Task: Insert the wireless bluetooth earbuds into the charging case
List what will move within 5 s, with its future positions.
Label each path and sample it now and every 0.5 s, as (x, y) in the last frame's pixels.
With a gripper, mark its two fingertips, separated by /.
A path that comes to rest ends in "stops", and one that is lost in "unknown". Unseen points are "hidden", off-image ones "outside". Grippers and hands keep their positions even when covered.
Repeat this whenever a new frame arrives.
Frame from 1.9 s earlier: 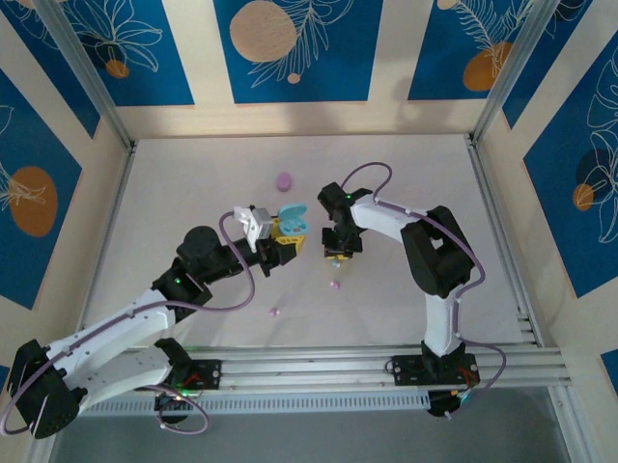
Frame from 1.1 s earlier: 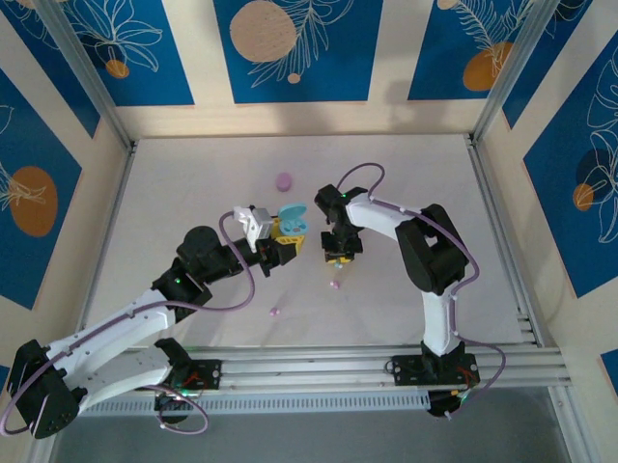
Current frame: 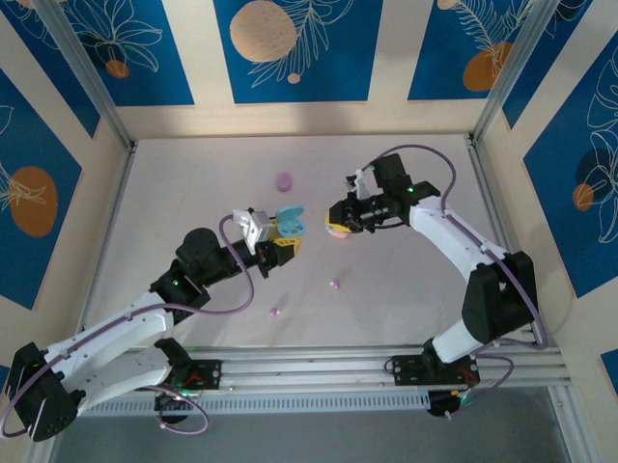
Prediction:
blue charging case: (290, 221) (289, 220) (296, 221) (300, 219) (301, 218) (301, 216) stops
blue earbud: (329, 229) (324, 222) (321, 219) (315, 220) (312, 218) (311, 218) (310, 219) stops
robot's left gripper: (293, 226)/(300, 236) (290, 222)/(297, 232) (299, 223)/(305, 234) (301, 219)/(307, 230) stops
robot's right gripper: (325, 223)/(329, 225) (321, 213)/(321, 217) (318, 211)/(318, 215) (313, 212)/(313, 216) stops

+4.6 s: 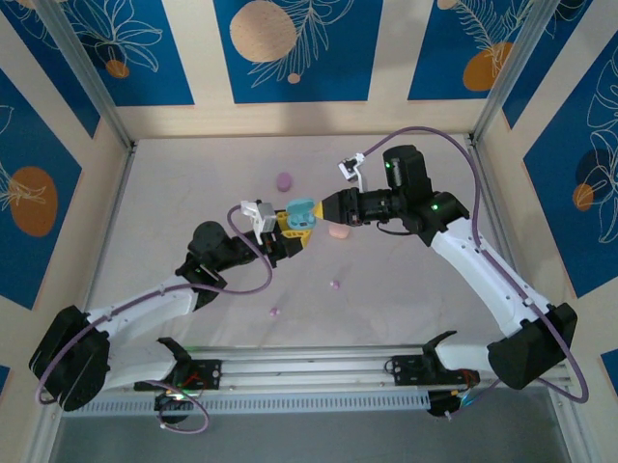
blue charging case: (300, 214) (297, 215) (293, 216) (282, 218) (271, 221) (269, 223) (270, 223) (271, 223) (272, 223) (281, 223) (293, 222)
blue earbud: (308, 218) (304, 219) (301, 220) (295, 232) (291, 243) (289, 242) (288, 243) (285, 242) (294, 237) (312, 225) (313, 220)
robot's left gripper: (306, 219)/(310, 230) (305, 219)/(310, 230) (303, 218)/(308, 228) (289, 220)/(295, 231) (275, 224)/(282, 235) (274, 225)/(281, 236) (274, 225)/(281, 236) (275, 225)/(282, 236) (276, 225)/(283, 236) (284, 227)/(291, 238) (297, 222)/(304, 232)
robot's right gripper: (314, 212)/(318, 213) (310, 213)/(313, 213) (313, 207)/(317, 208) (330, 208)/(338, 213) (294, 236)/(306, 240) (289, 242)/(300, 245) (286, 240)/(294, 242) (284, 239)/(291, 241) (288, 240)/(293, 241) (322, 213)/(326, 214) (312, 219)/(316, 219)

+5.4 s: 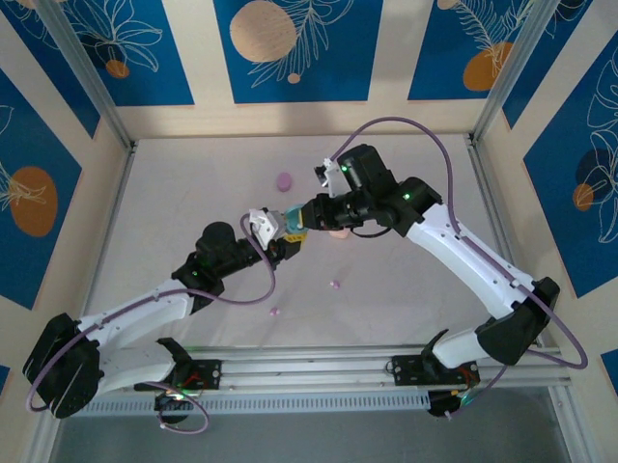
blue charging case: (295, 220) (295, 220) hidden hidden (298, 221) (303, 222) (305, 222) (306, 224) (306, 222) (310, 219) (323, 221)
robot's left gripper: (299, 222)/(305, 233) (299, 222)/(306, 232) (300, 222)/(306, 233) (300, 222)/(306, 232) (302, 220)/(308, 231) (309, 226)/(313, 238) (311, 222)/(315, 234) (313, 222)/(317, 234) (313, 221)/(317, 232) (311, 218)/(317, 234) (294, 211)/(308, 232)
robot's right gripper: (301, 220)/(306, 220) (294, 221)/(299, 220) (291, 224)/(300, 223) (288, 225)/(299, 222) (306, 213)/(316, 210) (311, 189)/(323, 192) (304, 212)/(313, 214) (304, 221)/(310, 227) (307, 223)/(309, 228) (308, 220)/(309, 224) (336, 215)/(338, 220)

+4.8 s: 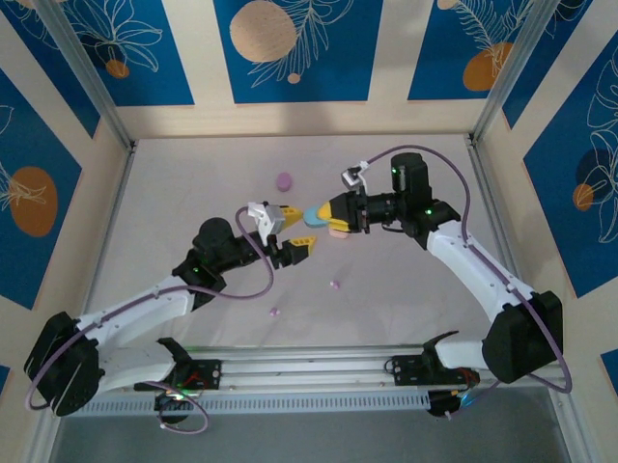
blue charging case: (317, 217) (332, 227) (346, 236) (358, 244) stops
robot's left gripper: (304, 216)/(316, 237) (281, 212)/(299, 230) (276, 213)/(295, 231) (275, 212)/(295, 230) (262, 208)/(284, 218) (268, 196)/(291, 198) (276, 188)/(299, 191) (275, 184)/(293, 186) (280, 184)/(292, 185) (284, 199)/(294, 203) (297, 234)/(302, 244)
robot's right gripper: (319, 215)/(320, 219) (361, 237)/(364, 243) (357, 237)/(361, 243) (360, 239)/(372, 250) (350, 222)/(365, 230) (343, 224)/(360, 229) (350, 227)/(368, 234) (350, 230)/(368, 237) (351, 231)/(368, 238) (363, 229)/(379, 238) (356, 230)/(367, 241)

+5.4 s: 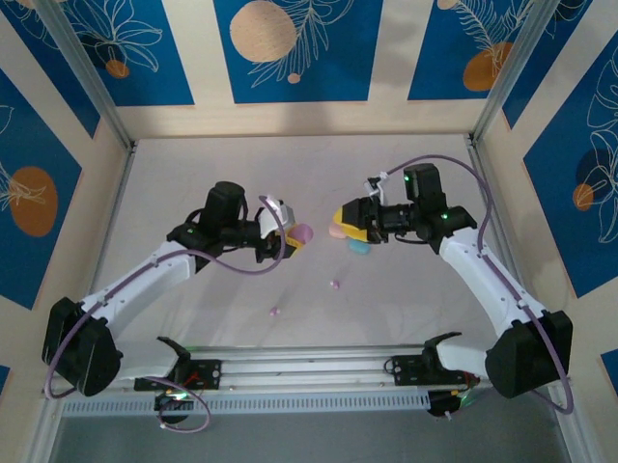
purple charging case: (301, 234) (287, 210) (282, 198) (283, 195) (287, 195) (285, 192) (282, 189) (281, 190) (292, 193) (306, 200) (306, 209)
robot's left gripper: (300, 233)/(302, 244) (290, 210)/(298, 219) (274, 204)/(282, 199) (285, 204)/(290, 196) (289, 204)/(293, 195) (286, 199)/(291, 191) (285, 197)/(289, 188) (283, 198)/(289, 187) (274, 202)/(290, 194) (281, 205)/(299, 227) (297, 203)/(309, 229)
robot's right gripper: (334, 220)/(342, 229) (324, 220)/(335, 227) (317, 239)/(330, 232) (293, 225)/(305, 212) (285, 208)/(294, 199) (281, 203)/(289, 194) (278, 200)/(286, 190) (281, 198)/(286, 193) (299, 201)/(302, 199) (314, 200)/(314, 201) (317, 211)/(317, 213)

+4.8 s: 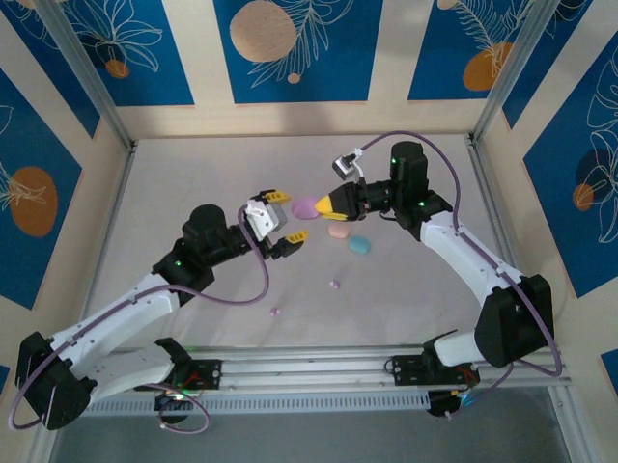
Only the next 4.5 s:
robot's left gripper: (290, 199)/(306, 228) (302, 206)/(311, 230) (305, 211)/(310, 224) (304, 213)/(308, 226) (305, 211)/(311, 227) (301, 209)/(313, 237) (306, 204)/(315, 225) (311, 205)/(318, 221) (313, 205)/(318, 220) (316, 210)/(320, 222)

